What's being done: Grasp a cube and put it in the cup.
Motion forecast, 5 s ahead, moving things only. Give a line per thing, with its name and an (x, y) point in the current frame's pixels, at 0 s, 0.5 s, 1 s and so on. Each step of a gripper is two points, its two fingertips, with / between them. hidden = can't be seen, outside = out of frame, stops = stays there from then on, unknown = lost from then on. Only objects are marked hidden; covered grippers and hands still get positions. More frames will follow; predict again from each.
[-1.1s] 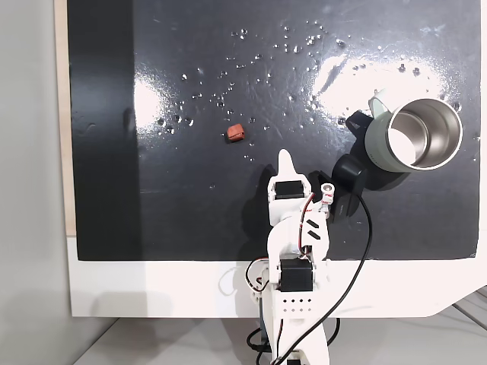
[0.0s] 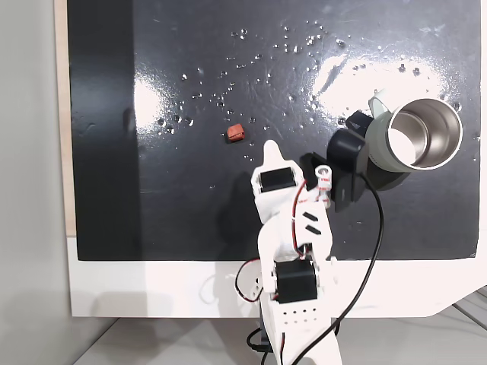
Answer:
gripper: (273, 141)/(273, 141) (248, 129)/(248, 129) (231, 140)/(231, 140) (234, 143)/(233, 136) (242, 146)/(238, 120) (247, 144)/(244, 118) (245, 142)/(241, 119) (241, 144)/(239, 135) (241, 145)/(240, 141) (237, 125)/(236, 120) (259, 114)/(259, 108)

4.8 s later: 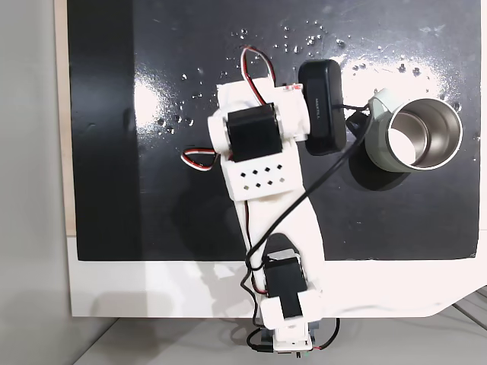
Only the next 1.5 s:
gripper: (250, 116)/(250, 111) (308, 101)/(309, 95) (418, 122)/(421, 117) (428, 137)/(430, 131)

